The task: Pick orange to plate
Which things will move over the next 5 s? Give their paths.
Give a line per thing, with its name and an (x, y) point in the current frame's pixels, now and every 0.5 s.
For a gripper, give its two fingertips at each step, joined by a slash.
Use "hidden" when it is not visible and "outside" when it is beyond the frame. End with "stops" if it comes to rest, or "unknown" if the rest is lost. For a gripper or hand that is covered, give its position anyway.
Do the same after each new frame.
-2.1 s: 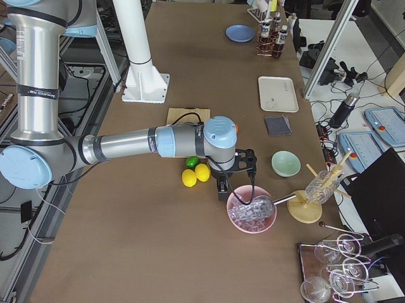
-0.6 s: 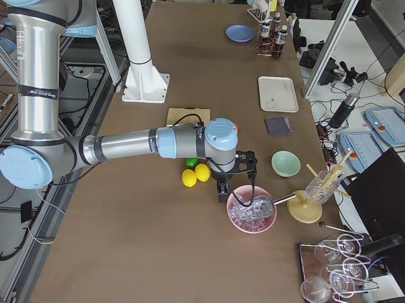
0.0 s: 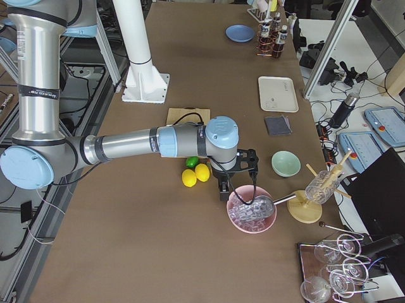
robot's left gripper: outside outside outside outside outside outside (238, 4)/(236, 9) (236, 18)/(235, 23) (233, 24)/(231, 28) (231, 26)/(230, 30) (230, 29)/(230, 29)
robot's right gripper: (223, 174)/(224, 197) (224, 173)/(225, 196) (224, 171)/(226, 194) (226, 171)/(227, 194) (229, 170)/(230, 192) (229, 169)/(231, 191) (231, 167)/(232, 189) (234, 164)/(234, 185) (235, 162)/(236, 183) (237, 160)/(238, 181) (238, 158)/(239, 179)

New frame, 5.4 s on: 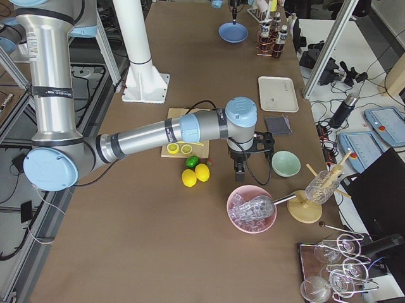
blue plate: (233, 32) (235, 28) (232, 38) (227, 60) (223, 76) (222, 81) (220, 86) (219, 88) stops
orange: hidden hidden (231, 129) (231, 129) (231, 129) (231, 129) (231, 129) (231, 129) (231, 129) (231, 125) (230, 111)
robot's left gripper: (232, 26)/(232, 26) (234, 20)/(234, 20) (229, 32)/(229, 32) (223, 56)/(224, 56) (219, 72)/(219, 72) (215, 78)/(215, 78) (216, 78)/(216, 79) (220, 71)/(222, 76) (221, 69)/(224, 74) (222, 69)/(224, 74) (223, 65)/(224, 70)
robot's right gripper: (238, 158)/(239, 179) (239, 155)/(240, 176) (245, 140)/(246, 159) (249, 123)/(248, 139) (246, 117)/(244, 131) (243, 116)/(241, 130) (241, 116)/(240, 130) (240, 118)/(239, 131) (236, 121)/(235, 133) (233, 124)/(232, 135) (237, 115)/(236, 124)

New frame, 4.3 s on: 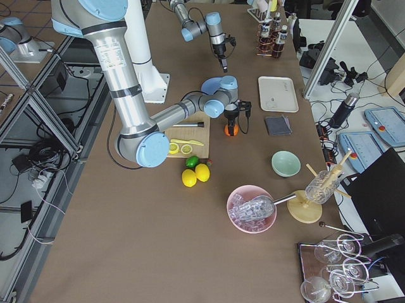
orange: (231, 129) (230, 116) (229, 102) (225, 91) (221, 87) stops
robot's left gripper: (222, 69)/(224, 74) (222, 68)/(224, 73) (227, 53)/(226, 59) (225, 39)/(224, 43) (223, 33)/(222, 37) (223, 33)/(222, 37) (223, 30)/(222, 34) (227, 13)/(224, 19) outside outside outside
robot's right gripper: (233, 123)/(232, 135) (236, 121)/(234, 131) (236, 101)/(235, 110) (226, 86)/(225, 94) (222, 84)/(221, 92) (221, 85)/(221, 94) (225, 72)/(224, 83) (228, 91)/(229, 102) (231, 140)/(233, 156) (219, 178)/(219, 200) (213, 185)/(212, 209)

